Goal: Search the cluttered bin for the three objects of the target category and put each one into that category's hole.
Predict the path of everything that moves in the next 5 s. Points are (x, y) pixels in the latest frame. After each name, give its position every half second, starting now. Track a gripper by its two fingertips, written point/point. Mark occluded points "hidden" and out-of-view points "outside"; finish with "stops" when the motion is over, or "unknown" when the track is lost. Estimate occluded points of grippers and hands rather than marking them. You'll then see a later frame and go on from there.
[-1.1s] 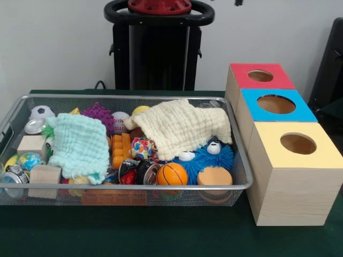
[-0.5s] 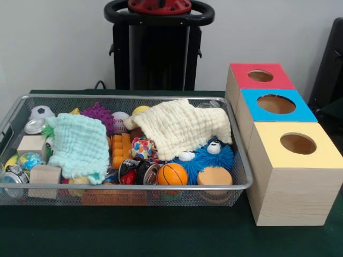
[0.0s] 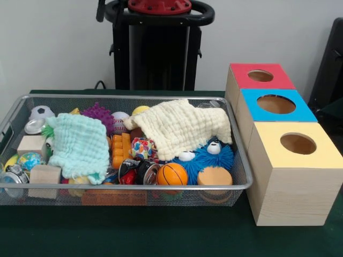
gripper: (111, 25)/(98, 20) (114, 44)/(101, 39) (121, 73)/(108, 66) (130, 96)/(116, 90) (147, 103)/(132, 97) (163, 113)/(148, 108) (163, 118)/(147, 113) (152, 114)/(140, 110) (145, 111)/(145, 111) (148, 110)/(148, 110) (153, 105)/(138, 99)

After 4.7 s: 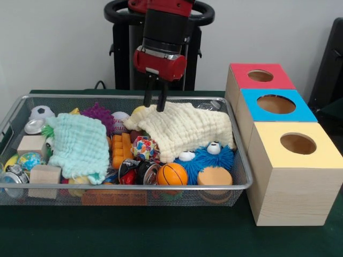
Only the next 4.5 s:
cream knitted cloth: (181, 129) (181, 129) (181, 129) (181, 129) (179, 129) (177, 128) (175, 127) (174, 125) (160, 119) (145, 113)
gripper: (152, 106)/(150, 106) (149, 105)/(134, 99) (144, 112)/(129, 106) (170, 118)/(154, 113) (191, 130)/(175, 124) (181, 143)/(165, 137) (172, 140)/(172, 140) (168, 139)/(168, 139) (163, 110)/(163, 110) (119, 98)/(119, 98)

